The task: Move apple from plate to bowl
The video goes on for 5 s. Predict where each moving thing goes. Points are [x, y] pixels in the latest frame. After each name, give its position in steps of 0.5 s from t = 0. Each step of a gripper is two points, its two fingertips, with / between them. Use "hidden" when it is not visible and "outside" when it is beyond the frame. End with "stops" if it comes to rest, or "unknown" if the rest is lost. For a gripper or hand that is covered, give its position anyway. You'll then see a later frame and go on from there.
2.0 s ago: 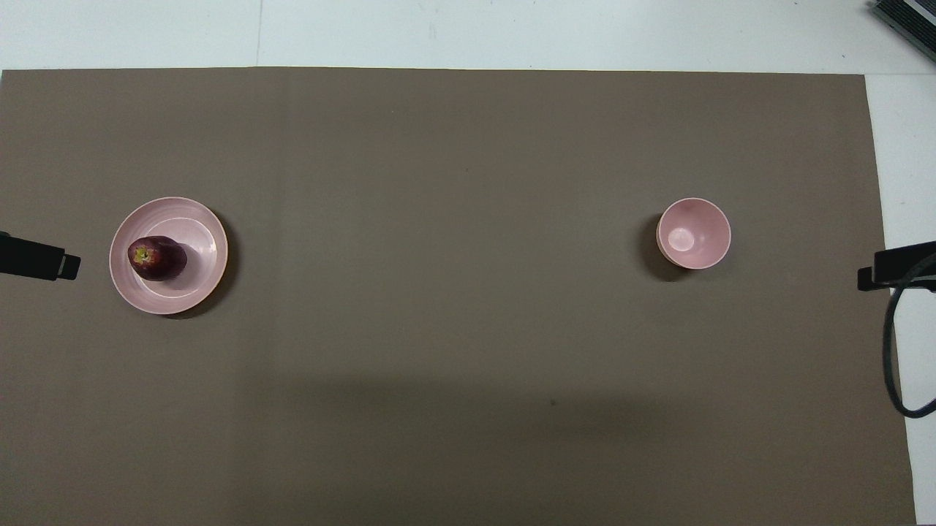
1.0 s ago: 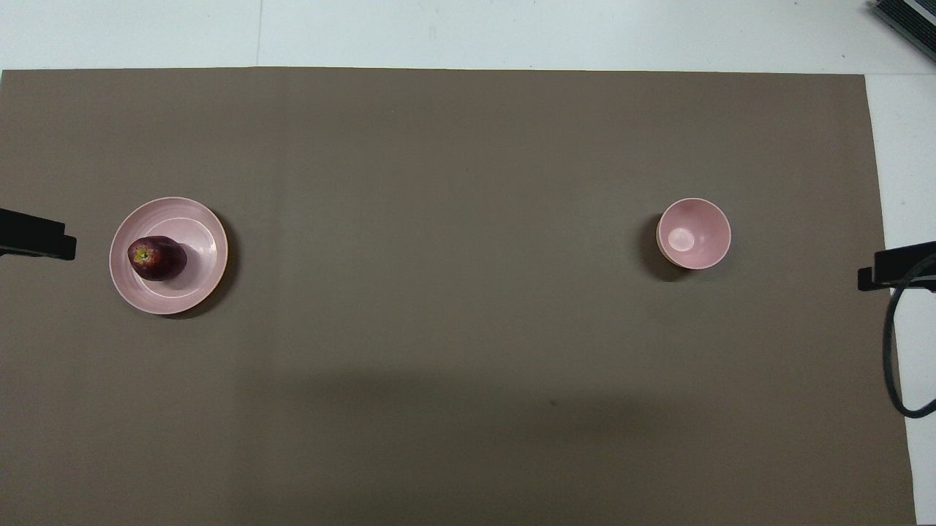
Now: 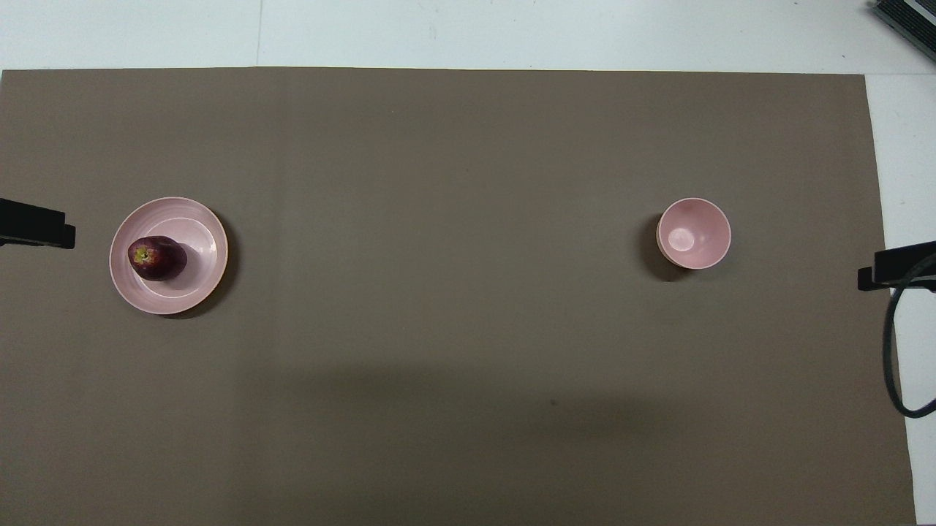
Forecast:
dark red apple: [156, 259] [156, 259] [156, 259] [156, 259] [156, 259] [155, 257] [155, 248] [155, 234] [218, 220] [308, 212] [356, 211]
robot's left gripper: [64, 235]/outside [94, 188]/[9, 186] [96, 196]/[23, 189] [121, 225]/[57, 218] [161, 245]/[105, 238] [173, 255]/[120, 249] [169, 250]/[128, 246] [168, 231]/[127, 225] [229, 211]/[192, 210] [320, 203]/[289, 205] [373, 204]/[346, 209]

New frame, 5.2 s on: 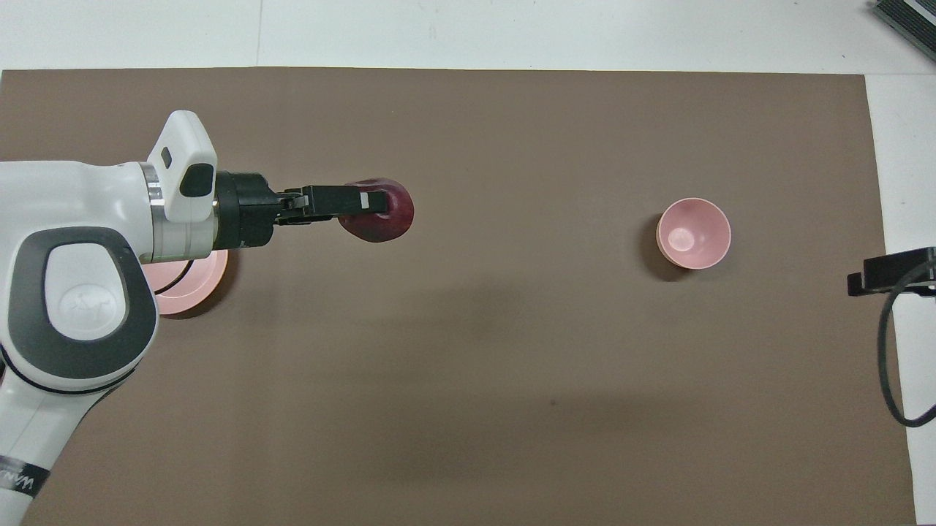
dark red apple: [376, 210] [391, 211] [392, 208] [404, 213] [413, 209] [416, 205] stops
robot's left gripper: [380, 198]/[352, 204] [394, 200]/[366, 205] [397, 196]/[368, 202] [412, 203]/[382, 210] [416, 196]/[386, 204] stops
robot's right gripper: outside/[855, 286] [769, 285]/[708, 263] [629, 257]/[597, 203] [572, 217]/[567, 143] [507, 209]/[510, 133] [454, 224]/[457, 148] [437, 238]/[438, 163] [430, 237]/[432, 162] [428, 237]/[431, 163] [419, 234]/[421, 169] [419, 231]/[420, 173]

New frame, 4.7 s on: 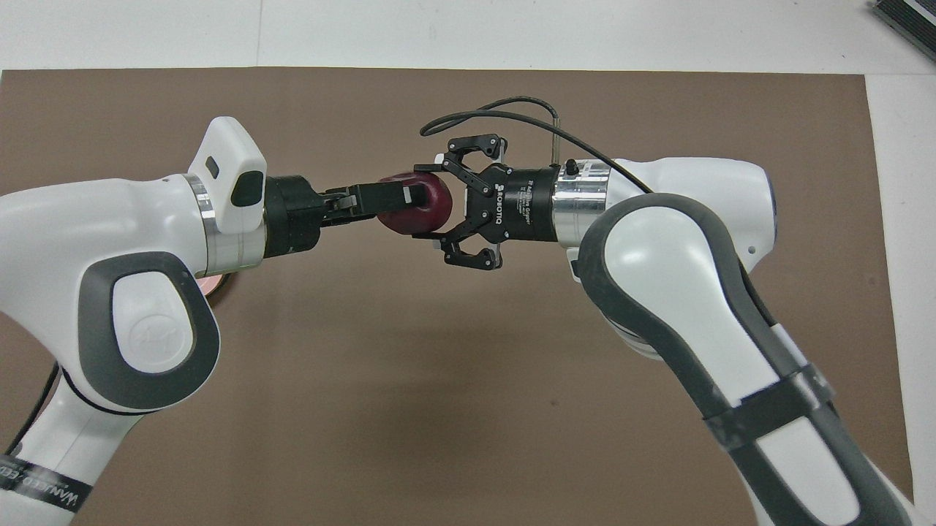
dark red apple: [414, 203] [425, 203] [473, 201] [553, 215] [680, 231] [705, 238] [700, 238] stops
robot's left gripper: [419, 191]/[388, 199] [420, 191]/[385, 200] [410, 200]/[361, 202] [366, 232]/[306, 225] [276, 237]/[212, 231] [248, 230]/[182, 230] [166, 210]/[88, 208] [112, 208]/[25, 207] [81, 210]/outside stops
robot's right gripper: [418, 231]/[419, 172] [425, 230]/[425, 174] [470, 224]/[464, 173] [561, 229]/[540, 191] [701, 235]/[667, 218] [721, 236]/[686, 224] [718, 234]/[675, 219] [777, 209]/[719, 198] [874, 250]/[798, 238] [933, 288]/[843, 280] [935, 291]/[850, 291]

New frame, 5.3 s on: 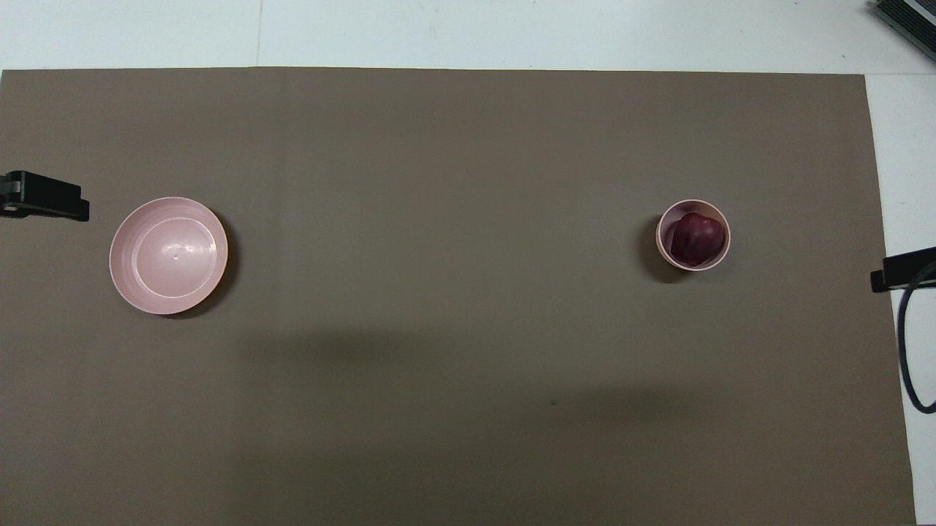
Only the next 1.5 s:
robot's right gripper: outside/[876, 284] outside/[903, 269] outside/[887, 282] outside/[876, 282]

